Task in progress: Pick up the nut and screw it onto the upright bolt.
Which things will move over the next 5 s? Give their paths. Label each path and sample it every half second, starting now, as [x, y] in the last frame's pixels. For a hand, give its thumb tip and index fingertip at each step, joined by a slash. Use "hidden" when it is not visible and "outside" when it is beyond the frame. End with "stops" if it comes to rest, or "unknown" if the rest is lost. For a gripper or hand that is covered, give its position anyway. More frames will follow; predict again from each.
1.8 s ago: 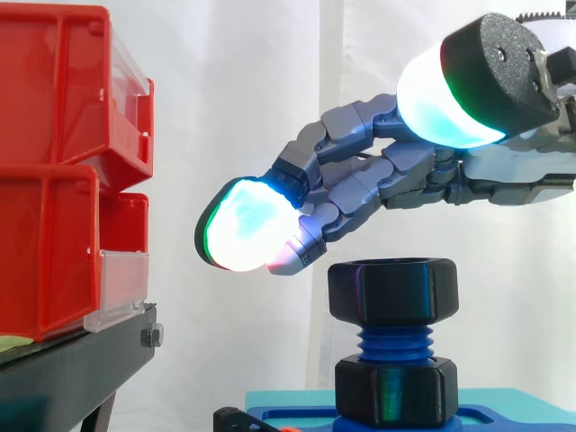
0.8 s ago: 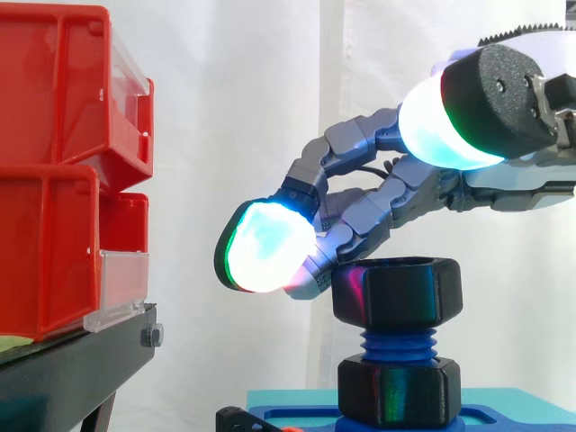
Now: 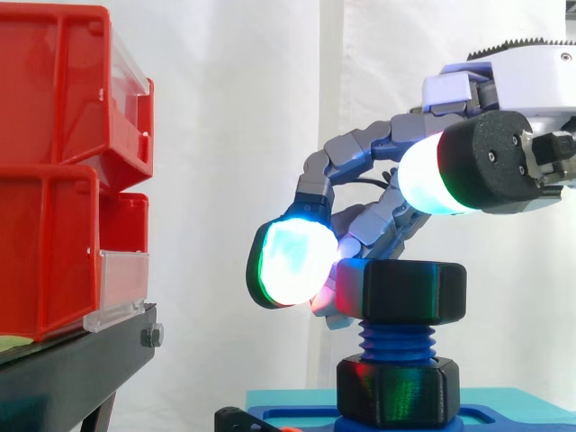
robot hand with glowing fingertips: [400, 184]/[284, 302] [393, 190]/[310, 308] [386, 195]/[337, 313] [383, 200]/[369, 315] [393, 147]/[378, 258] [398, 74]/[319, 180] [401, 91]/[271, 208] [400, 122]/[255, 250] [396, 114]/[235, 247] [405, 137]/[254, 281] [402, 152]/[267, 302]

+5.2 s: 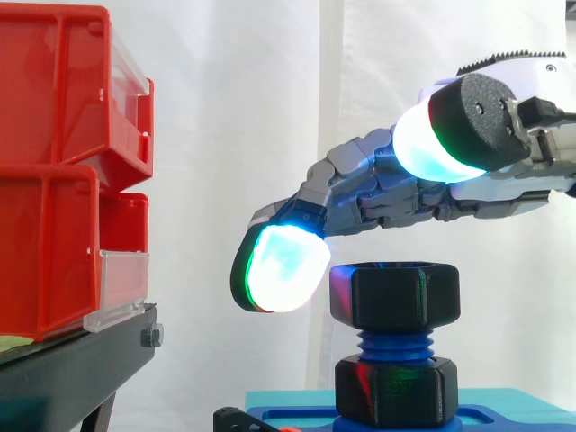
robot hand with glowing fingertips: [398, 155]/[271, 308] [389, 168]/[299, 324] [384, 152]/[315, 305] [378, 136]/[332, 286] [373, 96]/[292, 236] [384, 94]/[246, 215] [404, 123]/[252, 248] [425, 159]/[269, 285] [445, 194]/[297, 317] [443, 196]/[312, 323] [446, 212]/[342, 329]

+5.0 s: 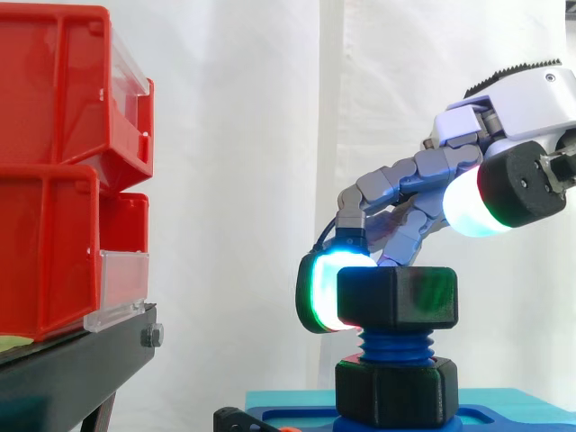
robot hand with glowing fingertips: [446, 212]/[342, 329] [449, 204]/[404, 311] [446, 166]/[441, 272] [430, 79]/[352, 203] [434, 111]/[273, 232] [445, 140]/[269, 261] [448, 152]/[272, 271] [453, 176]/[280, 292] [453, 185]/[285, 300] [451, 188]/[299, 305] [444, 192]/[325, 308]

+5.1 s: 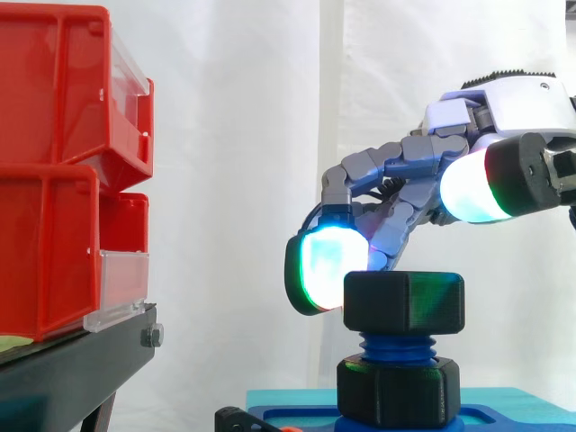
black hex nut: [404, 303] [392, 306] [396, 309] stops
robot hand with glowing fingertips: [442, 193]/[331, 309] [433, 212]/[396, 308] [423, 189]/[396, 276] [399, 112]/[284, 218] [404, 164]/[247, 261] [428, 213]/[261, 321] [422, 204]/[263, 313] [428, 214]/[290, 330] [422, 214]/[316, 330] [415, 216]/[339, 328] [410, 215]/[386, 321]

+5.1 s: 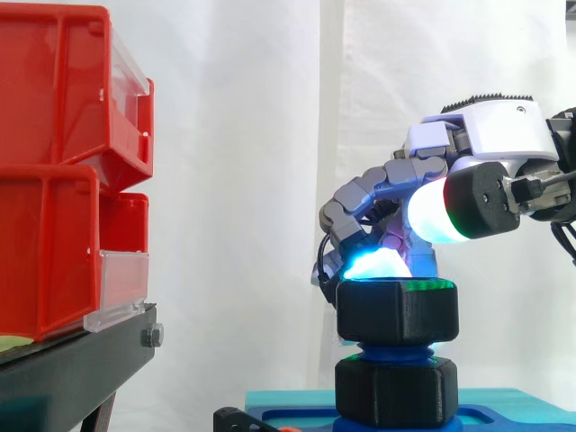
robot hand with glowing fingertips: [409, 215]/[397, 320] [398, 170]/[373, 273] [398, 136]/[281, 249] [422, 199]/[258, 300] [421, 177]/[260, 301] [421, 177]/[269, 307] [425, 184]/[277, 316] [431, 197]/[285, 329] [434, 205]/[298, 338] [430, 205]/[318, 340] [424, 197]/[344, 331]

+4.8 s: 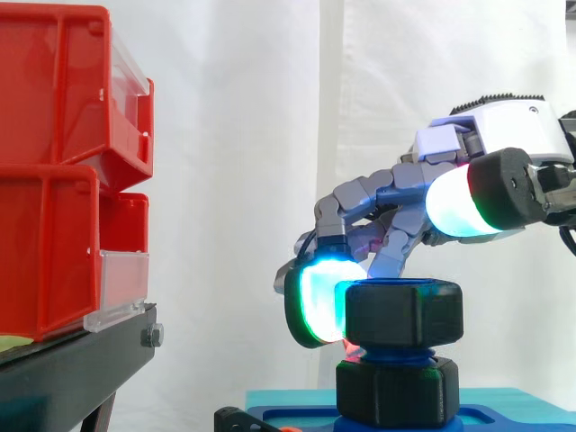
robot hand with glowing fingertips: [428, 205]/[329, 341] [418, 185]/[367, 315] [408, 143]/[389, 269] [402, 92]/[329, 220] [408, 84]/[235, 212] [416, 102]/[227, 235] [425, 134]/[236, 267] [430, 156]/[242, 287] [436, 165]/[248, 299] [437, 177]/[252, 302] [439, 180]/[255, 304]

